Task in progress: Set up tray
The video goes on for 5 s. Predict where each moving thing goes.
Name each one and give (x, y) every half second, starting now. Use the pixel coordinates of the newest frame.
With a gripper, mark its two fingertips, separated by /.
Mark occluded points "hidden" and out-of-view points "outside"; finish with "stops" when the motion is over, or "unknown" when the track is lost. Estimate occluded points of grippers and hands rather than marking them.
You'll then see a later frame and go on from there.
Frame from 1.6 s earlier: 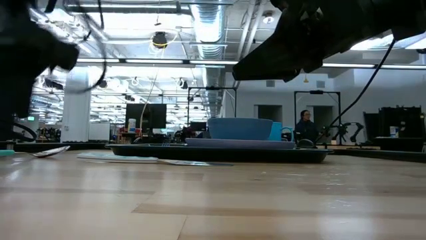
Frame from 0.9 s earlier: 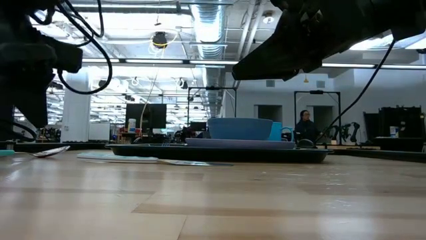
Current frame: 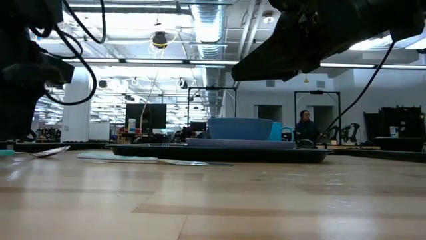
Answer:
spoon with green handle: (19, 153) (19, 153) (18, 153) (18, 153) (22, 151) (26, 149) (33, 137) (59, 105) (115, 97) (153, 115) (150, 125)
robot's left gripper: (15, 137)/(21, 137) (18, 142)/(24, 143) (14, 153)/(20, 155) (13, 162)/(19, 164) (15, 164)/(17, 164) (19, 162)/(20, 162) (42, 146)/(43, 146) (84, 109)/(85, 108) (135, 93)/(137, 92) (164, 113)/(165, 113) (159, 124)/(161, 124)
robot's right gripper: (233, 74)/(233, 77) (233, 74)/(233, 77) (233, 74)/(233, 77) (233, 74)/(233, 77) (233, 74)/(233, 78) (233, 74)/(233, 77) (234, 75)/(233, 78) (235, 77)/(234, 80) (235, 77)/(234, 80) (239, 86)/(238, 88) (240, 88)/(239, 90)

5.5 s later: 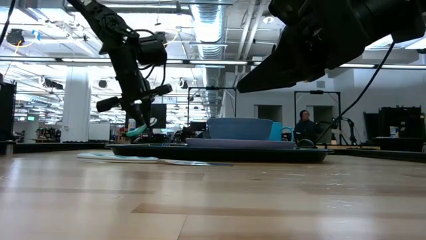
spoon with green handle: (141, 129) (140, 129) (144, 135) (145, 143) stops
robot's left gripper: (148, 128)/(149, 128) (150, 126)/(151, 126) (150, 134)/(152, 134) (149, 144)/(150, 144) (148, 145)/(150, 145) (147, 146)/(151, 145) (148, 145)/(152, 145) (144, 122)/(148, 121) (153, 90)/(153, 88) (155, 93)/(152, 91) (170, 122)/(161, 121)
robot's right gripper: (239, 88)/(238, 90) (240, 89)/(239, 91) (241, 91)/(240, 93) (241, 92)/(240, 93) (241, 91)/(240, 93) (241, 91)/(240, 93) (241, 91)/(240, 93) (241, 91)/(240, 93) (243, 92)/(241, 94) (252, 100)/(249, 101) (265, 117)/(260, 116)

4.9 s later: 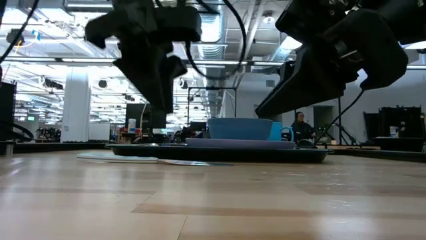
knife with pale handle: (152, 160) (152, 160) (152, 160) (152, 160) (152, 160) (151, 160) (150, 160) (146, 159) (131, 139) (114, 122) (124, 72)
robot's left gripper: (172, 112)/(164, 110) (161, 144)/(152, 147) (169, 152)/(162, 156) (164, 153)/(157, 158) (157, 159)/(148, 164) (159, 162)/(152, 166) (151, 166)/(150, 167) (148, 165)/(148, 166) (146, 143)/(146, 143) (123, 127)/(123, 127) (136, 87)/(136, 87)
robot's right gripper: (262, 114)/(258, 114) (269, 123)/(265, 122) (270, 123)/(265, 122) (272, 125)/(267, 124) (276, 129)/(271, 127) (277, 129)/(271, 127) (277, 129)/(271, 127) (277, 129)/(271, 127) (285, 132)/(278, 129) (301, 102)/(291, 102) (335, 83)/(323, 86)

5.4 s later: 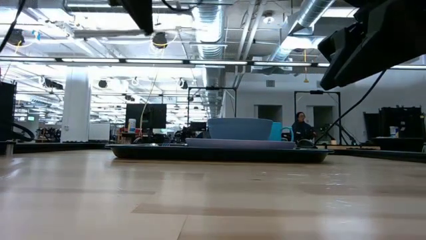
knife with pale handle: (132, 33) (152, 57) (170, 93) (173, 117) (176, 128) (176, 136) (176, 144) stops
robot's left gripper: (149, 36)/(149, 36) (162, 56)/(162, 56) (178, 92)/(179, 92) (180, 116)/(180, 116) (182, 125)/(183, 125) (179, 141)/(180, 141) (176, 146)/(177, 146) (174, 146)/(174, 146) (173, 145)/(176, 146) (173, 142)/(177, 142) (160, 77)/(163, 76)
robot's right gripper: (336, 84)/(324, 87) (335, 83)/(323, 87) (323, 87)/(313, 90) (323, 87)/(313, 90) (324, 88)/(314, 91) (324, 88)/(315, 91) (324, 87)/(314, 90) (324, 87)/(314, 90) (324, 87)/(314, 90) (324, 87)/(314, 90) (308, 88)/(301, 91)

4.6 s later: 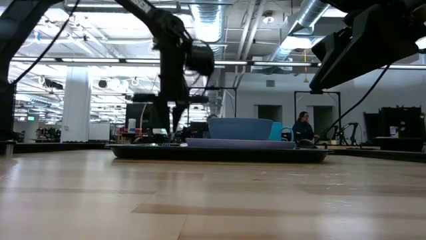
robot's left gripper: (170, 134)/(174, 134) (152, 63)/(155, 62) outside (115, 29)/(111, 24) (92, 34)/(87, 30) (79, 29)/(72, 24) (80, 11)/(73, 6) (87, 28)/(81, 24) (84, 41)/(78, 37) (75, 80)/(69, 77) (75, 80)/(69, 78)
robot's right gripper: (323, 87)/(313, 89) (300, 89)/(294, 92) (312, 8)/(302, 18) (367, 7)/(354, 18) (391, 37)/(375, 45) (414, 41)/(393, 48) (358, 51)/(350, 55) (353, 56)/(346, 62) stops

